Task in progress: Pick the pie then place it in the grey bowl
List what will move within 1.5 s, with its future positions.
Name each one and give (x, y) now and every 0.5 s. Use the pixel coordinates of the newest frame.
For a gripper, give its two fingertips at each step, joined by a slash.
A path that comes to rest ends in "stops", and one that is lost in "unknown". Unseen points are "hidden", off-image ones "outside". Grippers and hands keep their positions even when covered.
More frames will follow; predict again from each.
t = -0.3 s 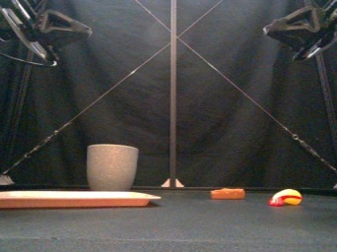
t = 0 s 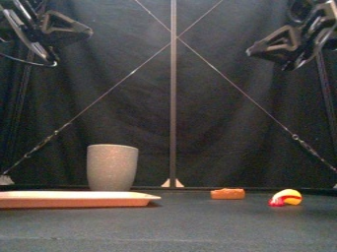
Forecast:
left gripper: (92, 32)/(90, 35) (93, 33)/(90, 37) (93, 39)/(91, 41) (93, 42)/(90, 45)
right gripper: (247, 52)/(250, 54) (221, 69)/(223, 81) (223, 114)/(222, 115) (232, 165)/(217, 162)

